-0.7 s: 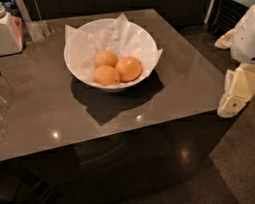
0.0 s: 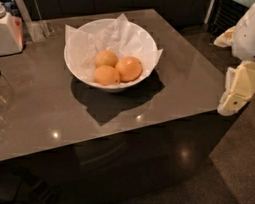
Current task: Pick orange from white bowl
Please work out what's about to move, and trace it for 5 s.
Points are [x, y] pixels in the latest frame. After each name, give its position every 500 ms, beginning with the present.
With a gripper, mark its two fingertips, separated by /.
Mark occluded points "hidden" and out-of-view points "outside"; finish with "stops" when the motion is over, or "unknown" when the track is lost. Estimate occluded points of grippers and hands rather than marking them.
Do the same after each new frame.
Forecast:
robot gripper: [224, 112]/[216, 43] [206, 89]/[193, 29] [183, 65]/[168, 14] [164, 48]/[150, 4] [157, 44]/[148, 5] [149, 47]/[143, 4] [140, 51]/[138, 6] [135, 56]/[136, 11] [137, 63]/[139, 20] [136, 67]/[138, 27] [135, 64]/[137, 31]

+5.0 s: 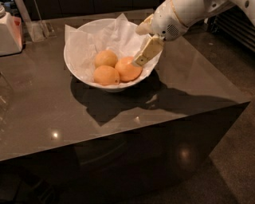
orange: [129, 69] [129, 69] [129, 69] [129, 69] [129, 69] [129, 69] [128, 68] [129, 67] [131, 65] [134, 60] [139, 55]
robot gripper: [135, 64]/[137, 31] [133, 71]/[136, 40] [131, 75]/[134, 47] [128, 78]/[131, 52] [125, 80]/[128, 55] [124, 80]/[127, 56] [124, 79]/[128, 57] [124, 78]/[128, 56] [126, 76]/[130, 54] [129, 72]/[132, 49] [133, 68]/[137, 44]

